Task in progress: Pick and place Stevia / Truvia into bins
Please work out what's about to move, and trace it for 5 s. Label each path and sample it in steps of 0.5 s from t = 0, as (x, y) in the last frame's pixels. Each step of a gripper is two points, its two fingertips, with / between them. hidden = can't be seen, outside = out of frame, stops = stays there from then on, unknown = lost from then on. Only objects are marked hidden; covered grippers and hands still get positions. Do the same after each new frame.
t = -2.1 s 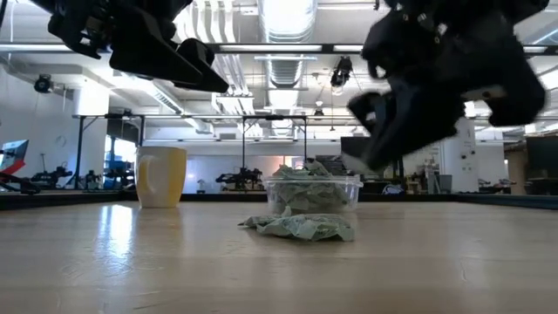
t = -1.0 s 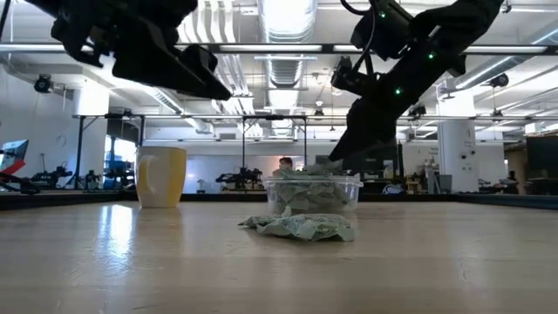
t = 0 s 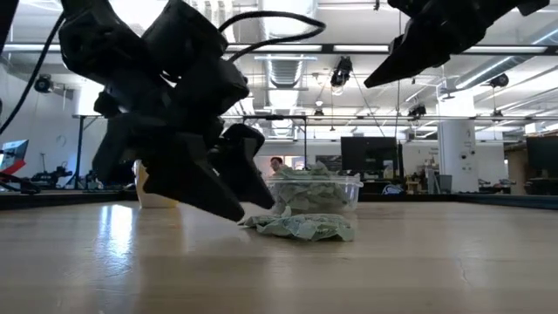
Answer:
pale green sweetener packet: (265, 220) (267, 215) (273, 180) (296, 147) (317, 171) (309, 172) stops
pale green sweetener packet: (324, 221) (324, 221) (324, 221) (324, 221) (324, 221) (324, 221) (323, 220) (322, 219) (321, 217) (319, 195) (316, 166)
robot's left gripper: (271, 205)/(245, 216) (268, 224)/(253, 230) (259, 187)/(258, 187) (286, 141)/(286, 141) (305, 172)/(305, 172) (300, 160)/(302, 170) (288, 134)/(285, 140) (236, 98)/(212, 96) (232, 81)/(209, 78) (219, 104)/(193, 104) (218, 105)/(192, 105)
robot's right gripper: (371, 83)/(366, 87) (373, 86)/(368, 89) (373, 86)/(368, 89) (375, 109)/(370, 110) (375, 109)/(370, 110) (376, 110)/(371, 112) (375, 126)/(359, 130) (345, 211)/(326, 208) (339, 224)/(327, 221) (330, 185)/(330, 185) (316, 147)/(316, 147)

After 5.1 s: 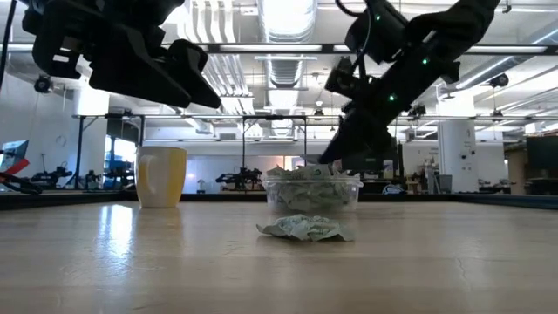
pale green sweetener packet: (316, 160) (321, 169) (318, 171) (318, 171) (318, 171) (318, 171) (318, 172) hidden hidden hidden hidden
pale green sweetener packet: (289, 227) (289, 227) (289, 227) (291, 223) (294, 220) (299, 195) (305, 170) (306, 161) stops
pale green sweetener packet: (331, 229) (331, 229) (331, 229) (332, 229) (332, 229) (332, 229) (332, 229) (332, 229) (332, 229) (332, 225) (328, 200)
robot's left gripper: (218, 105)/(192, 105) (215, 103)/(184, 101) (266, 166)/(225, 177) (291, 219)/(259, 237) (273, 235)/(266, 239) (263, 175)/(263, 175) (289, 154)/(289, 154) (290, 162)/(292, 169) (273, 99)/(273, 104) (237, 16)/(224, 5) outside
robot's right gripper: (320, 159)/(320, 159) (329, 163)/(330, 161) (352, 119)/(342, 121) (364, 103)/(353, 106) (364, 103)/(354, 106) (374, 146)/(356, 149) (366, 143)/(348, 148) (372, 149)/(354, 153) (352, 195)/(331, 196) (336, 213)/(314, 210) (335, 233)/(317, 229)

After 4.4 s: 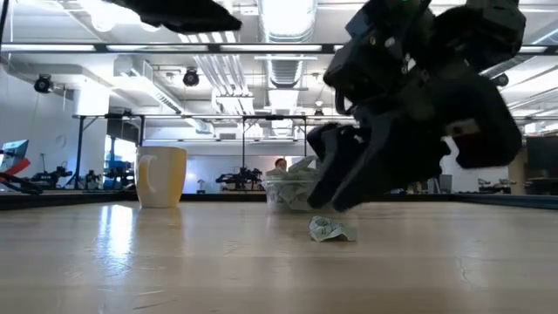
pale green sweetener packet: (305, 164) (306, 164) (307, 164) (308, 164) (314, 167) (322, 172) stops
pale green sweetener packet: (332, 229) (329, 205) (326, 181) (312, 152) (299, 152) (299, 172) stops
robot's left gripper: (244, 31)/(233, 23) outside outside (223, 28)/(211, 31) (223, 27)/(213, 29) (223, 25)/(214, 28) (225, 21)/(220, 24) (193, 3)/outside (155, 32)/(150, 25) (145, 45)/(140, 38) (147, 74)/(142, 70)
robot's right gripper: (334, 203)/(312, 201) (338, 227)/(318, 224) (331, 216)/(326, 215) (307, 136)/(307, 135) (304, 164)/(304, 164) (309, 173)/(309, 172) (316, 134)/(318, 134) (353, 43)/(347, 50) (421, 20)/(409, 30) (453, 35)/(438, 47) (455, 67)/(439, 77)

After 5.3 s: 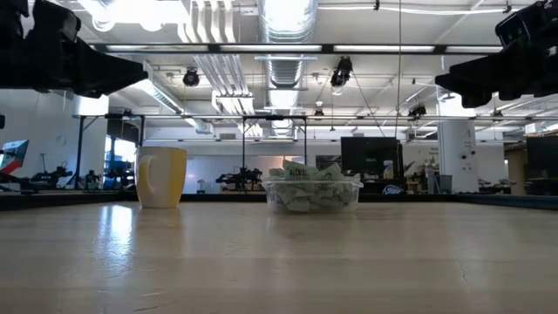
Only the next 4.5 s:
robot's left gripper: (147, 82)/(142, 78) (146, 87)/(148, 86) (147, 93)/(149, 93) (149, 100)/(150, 102) (150, 106)/(151, 109) (150, 109)/(151, 113) stops

